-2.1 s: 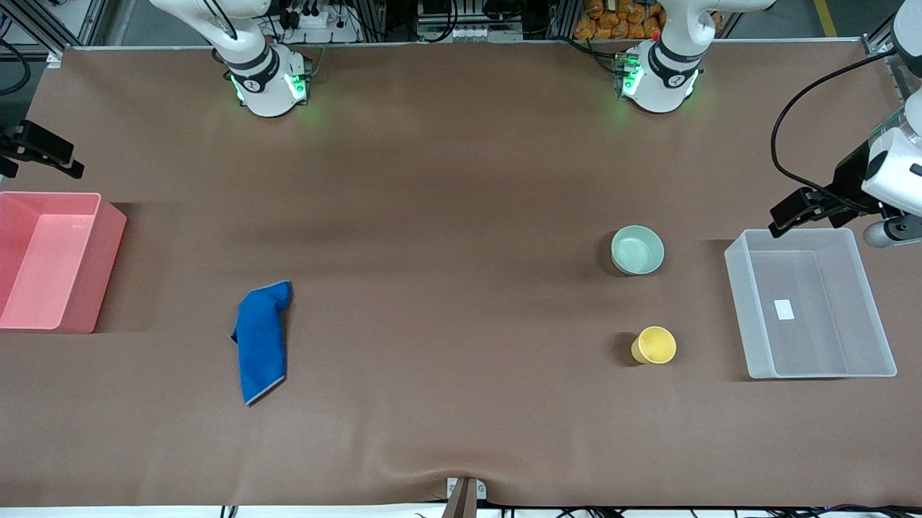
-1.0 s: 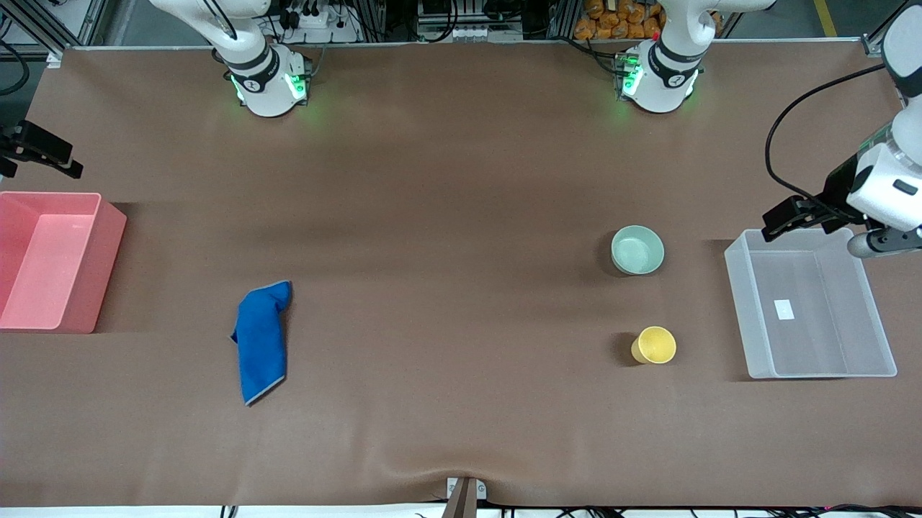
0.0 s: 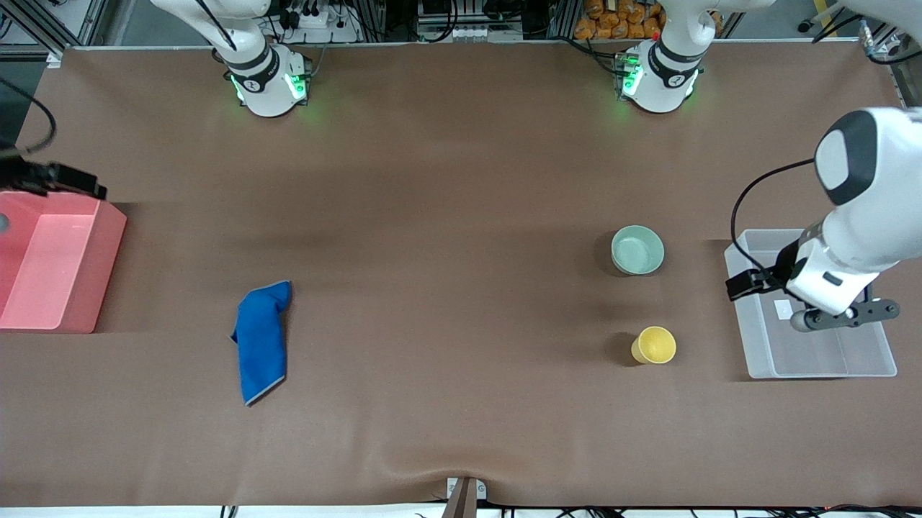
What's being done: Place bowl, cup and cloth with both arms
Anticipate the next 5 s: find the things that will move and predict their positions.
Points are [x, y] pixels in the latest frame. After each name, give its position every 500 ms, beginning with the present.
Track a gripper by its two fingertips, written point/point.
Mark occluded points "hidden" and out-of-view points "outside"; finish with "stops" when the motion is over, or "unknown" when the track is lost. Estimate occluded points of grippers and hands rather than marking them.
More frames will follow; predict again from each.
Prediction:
blue cloth: [261, 340] [261, 340] [261, 340] [261, 340] [261, 340] [261, 340] [258, 342] [239, 348] [208, 325] [171, 291] [130, 254]
yellow cup: [654, 345] [654, 345] [654, 345] [654, 345] [654, 345] [654, 345] [665, 353] [705, 355] [784, 337] [797, 324] [792, 330]
robot's left gripper: [732, 296]/[781, 289] [710, 324]/[755, 317] [685, 347]/[726, 340] [669, 358]/[707, 351] [660, 355]/[698, 349] [660, 350]/[686, 346] [675, 352]/[676, 352] [719, 354]/[720, 354] [808, 334]/[810, 334] [822, 322]/[824, 322] [804, 329]/[805, 329]
robot's right gripper: [51, 192]/[104, 194] [108, 257]/[152, 261] [165, 301]/[204, 308] [202, 328]/[238, 333] [216, 329]/[251, 328] [240, 328]/[259, 329] [252, 332]/[252, 332] [237, 340]/[238, 340] [200, 319]/[200, 319] [156, 278]/[157, 278] [114, 238]/[115, 238]

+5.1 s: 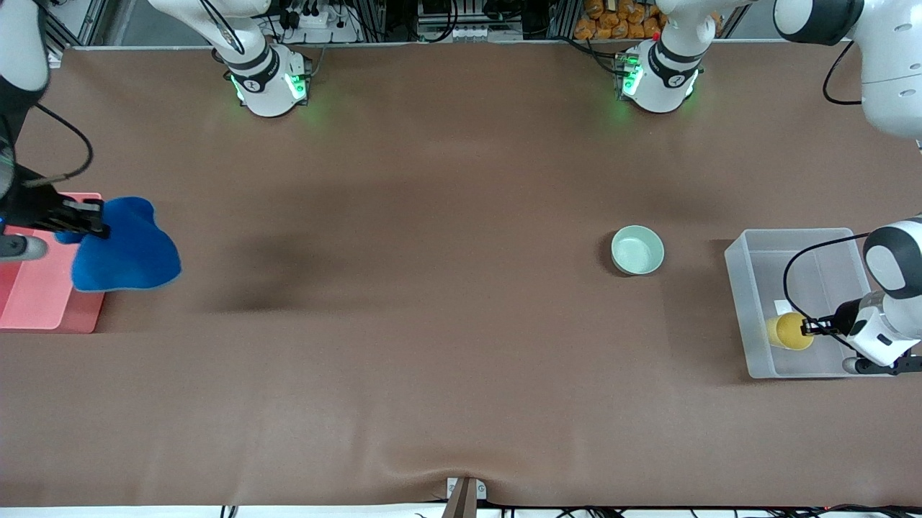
blue cloth: [124, 249] [60, 191] [35, 189] [17, 195] [18, 199] [16, 205] [26, 217] [34, 233] [11, 236] [10, 236] [28, 247]
pale green bowl: [637, 250] [637, 250] [637, 250] [637, 250] [637, 250] [637, 250] [637, 250] [637, 250] [637, 250] [639, 255] [660, 272]
robot's left gripper: [805, 332]/[806, 331] [806, 336]/[807, 336] [797, 339]/[813, 338] [814, 335]/[834, 334] [791, 317]/[821, 315] [715, 290]/[750, 290] [672, 261]/[703, 259] [658, 253]/[686, 251] [654, 250]/[678, 248] [660, 252]/[663, 252] [681, 269]/[682, 269]
robot's right gripper: [103, 233]/[105, 233] [29, 167]/[30, 167] [0, 162]/[2, 162] outside outside outside outside [5, 208]/[6, 208] outside outside outside

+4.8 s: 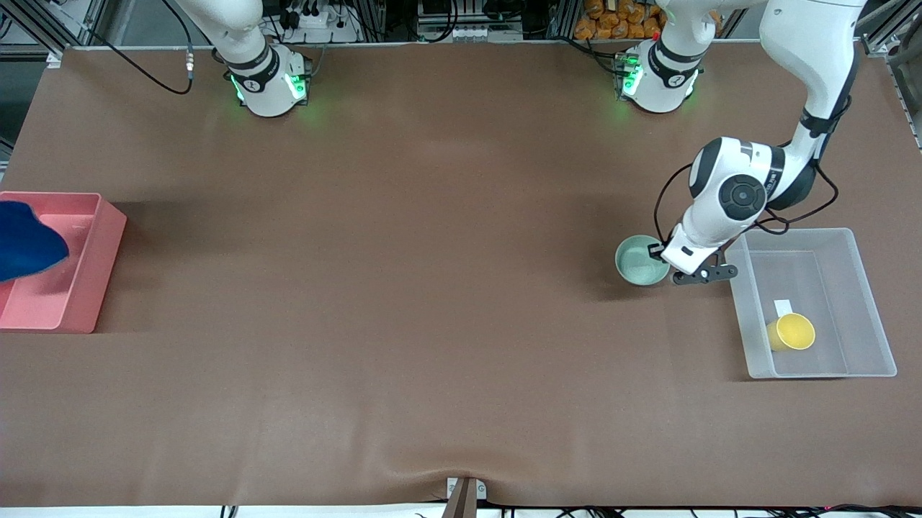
blue cloth: [19, 242] [37, 249] [48, 242] stops
pale green bowl: [643, 260] [689, 279] [774, 279] [826, 259] [809, 274] [794, 278] [787, 278] stops
robot's left gripper: [665, 259]/[667, 259] [711, 279]/[712, 279] [805, 276]/[807, 276] [850, 259]/[851, 259] [832, 275]/[834, 275] [816, 277]/[818, 277] [805, 277]/[808, 277] [796, 282]/[826, 283] [814, 291]/[857, 293] [806, 306]/[854, 312] [792, 299]/[844, 299]
robot's right gripper: outside [12, 239]/[13, 239] [26, 232]/[26, 232] [37, 227]/[38, 227] [38, 230]/[56, 229] outside/[27, 241] outside/[39, 243] [35, 230]/[85, 225] [30, 199]/[83, 193] [67, 194]/[124, 192] [55, 183]/[113, 180]

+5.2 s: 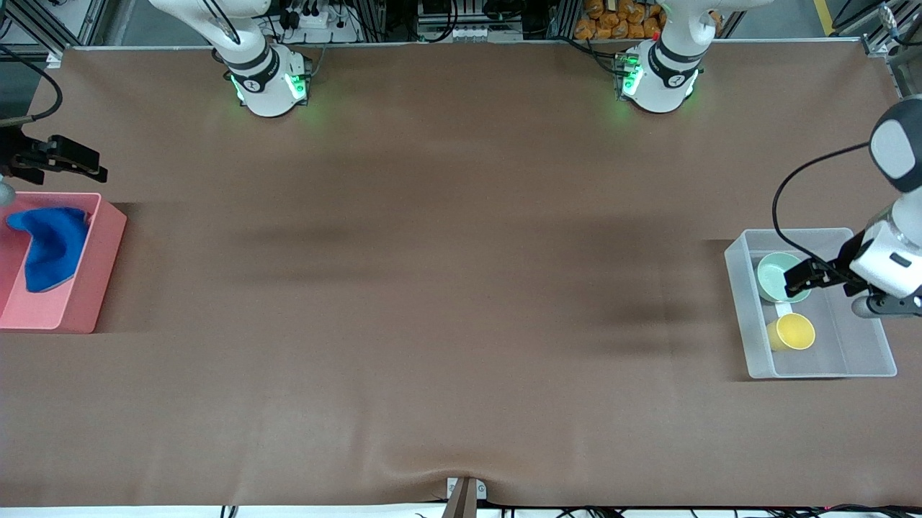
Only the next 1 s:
robot's left gripper: [790, 292]/[844, 291] [795, 245]/[851, 244] [798, 251]/[855, 251]
robot's right gripper: [46, 179]/[104, 176] [35, 183]/[93, 180] [17, 179]/[73, 184]

